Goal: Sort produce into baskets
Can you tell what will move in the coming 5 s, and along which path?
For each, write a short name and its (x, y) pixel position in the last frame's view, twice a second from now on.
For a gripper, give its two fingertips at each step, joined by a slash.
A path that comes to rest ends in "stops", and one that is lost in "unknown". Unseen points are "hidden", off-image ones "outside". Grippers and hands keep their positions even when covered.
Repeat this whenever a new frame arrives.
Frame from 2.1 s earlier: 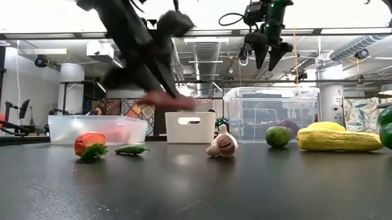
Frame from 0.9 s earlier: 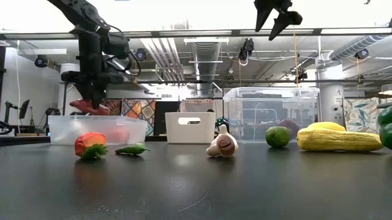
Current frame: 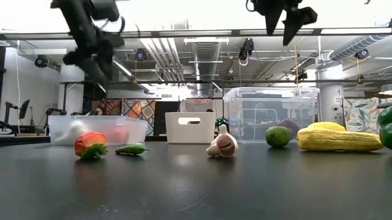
green lime: (277, 136) (277, 136) (277, 136) (272, 126) (247, 77) (238, 75) (240, 104) (242, 133) (240, 133) stops
robot's left gripper: (102, 83)/(110, 80) (104, 59)/(111, 53) (105, 60)/(112, 55) (105, 61)/(113, 55) (109, 59)/(116, 52) (121, 51)/(129, 40) (128, 60)/(137, 49) (131, 61)/(139, 50) stops
robot's right gripper: (272, 36)/(286, 45) (274, 88)/(292, 93) (268, 128)/(288, 129) (271, 138)/(285, 138) (223, 68)/(235, 75) (252, 78)/(261, 80) (256, 83)/(269, 85) (243, 60)/(254, 69) (229, 46)/(246, 61) (228, 112)/(250, 120) (220, 129)/(237, 133)

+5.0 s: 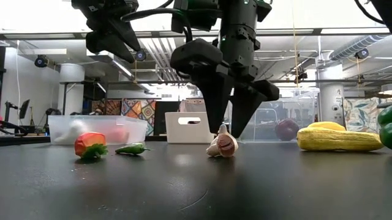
white garlic bulb: (224, 142) (222, 142) (200, 95) hidden hidden hidden hidden hidden hidden hidden hidden
robot's left gripper: (133, 61)/(138, 52) (133, 61)/(138, 52) (96, 55)/(97, 39) outside/(2, 37) outside outside outside outside outside outside outside
robot's right gripper: (220, 129)/(237, 133) (226, 130)/(230, 131) (202, 82)/(202, 82) (200, 82)/(200, 82) (204, 86)/(209, 89) (202, 71)/(208, 75) (205, 56)/(211, 61) outside outside outside outside

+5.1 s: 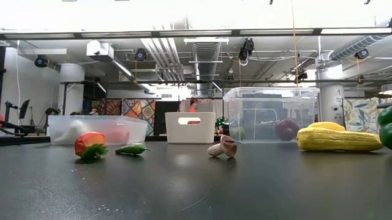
large orange: hidden hidden hidden (266, 94) (263, 99) (263, 99) (260, 99) (261, 128) (272, 129) (265, 129) (262, 129)
robot's left gripper: outside outside outside (136, 19)/outside (136, 21)/outside (136, 23)/outside (136, 23)/outside (136, 23)/outside (135, 24)/outside stops
robot's right gripper: outside outside (222, 4)/(230, 18) (258, 92)/(273, 96) (254, 97)/(270, 100) (254, 96)/(270, 101) (251, 96)/(267, 101) (248, 91)/(266, 98) (255, 27)/(273, 46) (299, 60)/(327, 67) (305, 128)/(343, 130)

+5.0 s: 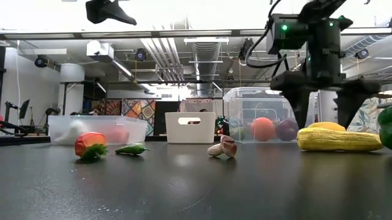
yellow lemon: (326, 133) (326, 133) (306, 109) (252, 50) (267, 110) (255, 133) stops
green jalapeno pepper: (132, 149) (132, 149) (132, 149) (132, 149) (132, 149) (132, 149) (132, 149) (132, 149) (130, 144) (127, 110) (140, 47)
robot's left gripper: (137, 23)/outside (135, 24)/(143, 2) (133, 26)/(140, 5) (133, 27)/(140, 6) (132, 27)/(141, 5) (137, 49)/(144, 27) (147, 108)/(142, 104) (140, 144)/(128, 143) (141, 152)/(136, 153) (139, 105)/(139, 104) (158, 23)/(158, 23)
robot's right gripper: (305, 128)/(343, 130) (307, 135)/(338, 136) (306, 124)/(329, 126) (243, 48)/(258, 55) (256, 77)/(273, 80) (253, 61)/(271, 67) (250, 49)/(267, 57) (251, 50)/(267, 58) (251, 50)/(267, 58) (251, 50)/(268, 57) (250, 47)/(267, 55)

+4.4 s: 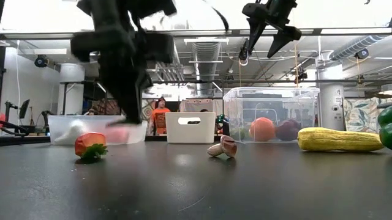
green jalapeno pepper: (124, 122) (138, 60) (138, 40) (146, 65) (181, 88) (186, 101) hidden hidden hidden hidden hidden
yellow squash: (340, 140) (340, 140) (340, 140) (340, 140) (340, 140) (340, 140) (340, 140) (340, 140) (334, 135) (303, 108) (272, 82)
robot's left gripper: (136, 123)/(136, 122) (157, 34)/(157, 34) (138, 47)/(138, 47) (157, 49)/(157, 48) (185, 88)/(186, 88) (191, 101)/(194, 100) (182, 67)/(187, 63) (162, 28)/(165, 19) (147, 22)/(152, 14) stops
robot's right gripper: (251, 50)/(268, 58) (250, 49)/(267, 57) (244, 24)/(258, 38) (241, 18)/(255, 35) (243, 11)/(259, 31) (277, 15)/(293, 35) (298, 32)/(301, 55) (330, 93)/(319, 103) (331, 131)/(319, 131) (330, 137)/(325, 137) (278, 92)/(278, 96)

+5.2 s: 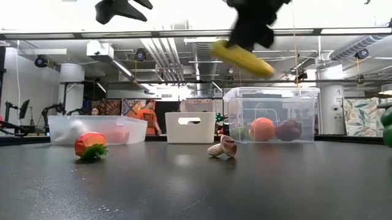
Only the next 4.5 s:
yellow squash: (242, 59) hidden hidden hidden hidden (108, 97) (109, 119) (123, 132) (127, 134) (127, 134)
robot's left gripper: (147, 19)/(151, 9) (146, 2)/outside outside outside outside (105, 90)/(108, 90) (97, 109)/(103, 109) (102, 93)/(111, 91) (123, 48)/(129, 37) (137, 31)/(143, 17)
robot's right gripper: (229, 49)/(231, 54) outside outside outside outside (185, 5)/(192, 23) (205, 28)/(219, 51) (224, 61)/(242, 83) (232, 81)/(253, 100) (223, 130)/(241, 140)

